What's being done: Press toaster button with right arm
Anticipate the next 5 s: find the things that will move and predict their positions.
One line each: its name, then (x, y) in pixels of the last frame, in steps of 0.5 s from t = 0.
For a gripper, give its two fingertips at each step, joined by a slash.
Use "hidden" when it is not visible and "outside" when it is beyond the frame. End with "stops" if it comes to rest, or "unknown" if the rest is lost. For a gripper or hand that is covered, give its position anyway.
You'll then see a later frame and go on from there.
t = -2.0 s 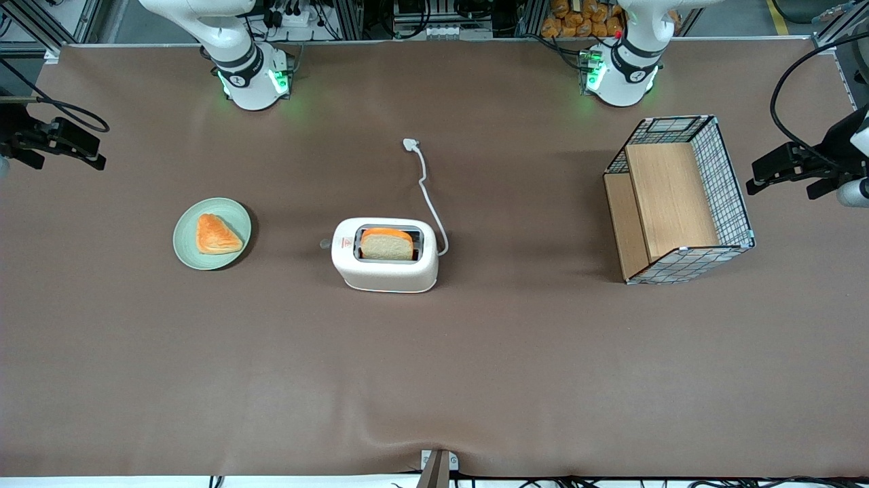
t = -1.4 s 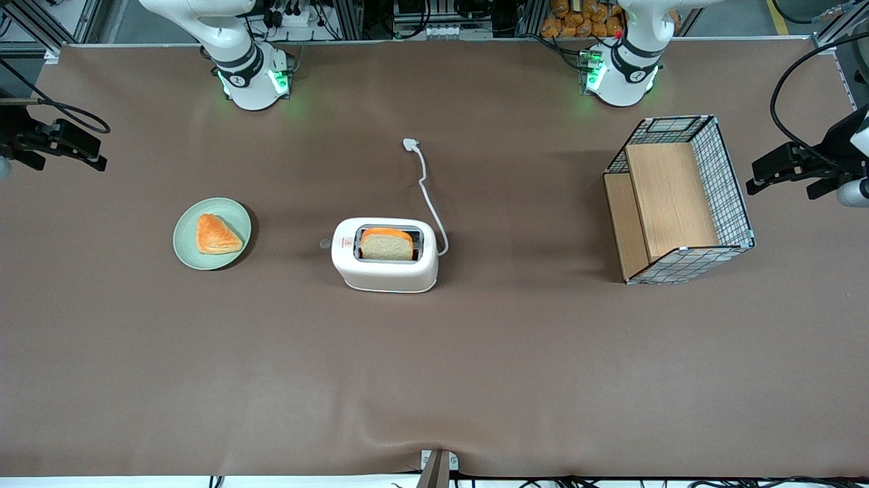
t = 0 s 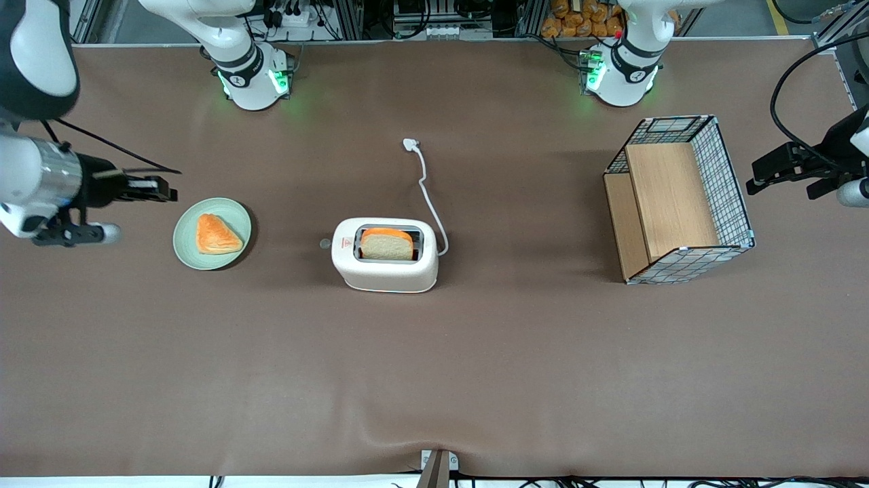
gripper: (167, 197)/(178, 195) (225, 225)/(226, 225) (268, 239)/(268, 239) (297, 243)/(298, 243) (309, 240)/(309, 240) (321, 240)/(321, 240) (330, 242)/(330, 242) stops

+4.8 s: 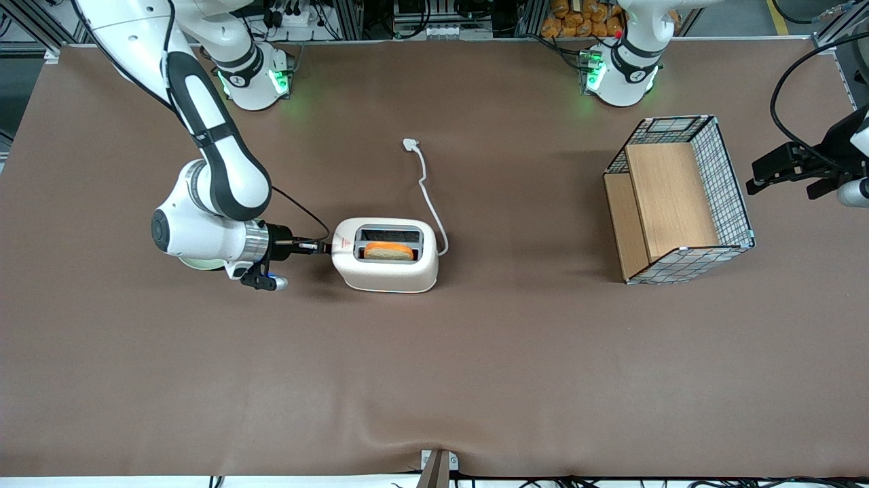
gripper: (330, 249)/(331, 249) (331, 250)/(331, 250) (331, 251)/(331, 251) (332, 252)/(332, 252) (332, 252)/(332, 252) (332, 252)/(332, 252) (332, 250)/(332, 250) (330, 249)/(331, 249) (318, 253)/(318, 253) (259, 266)/(272, 266) (168, 267)/(208, 262)

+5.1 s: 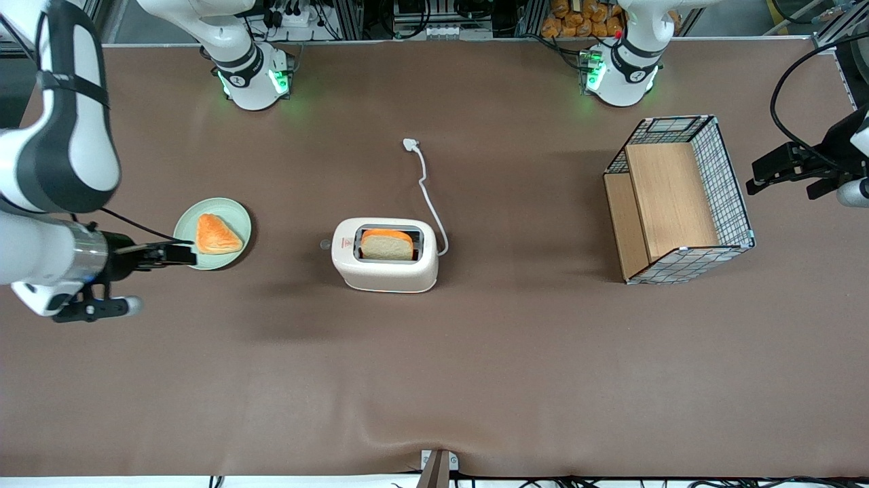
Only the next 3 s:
gripper: (151, 266)/(193, 260) (78, 248)/(127, 243) (34, 185)/(88, 180) (20, 180)/(79, 176) stops

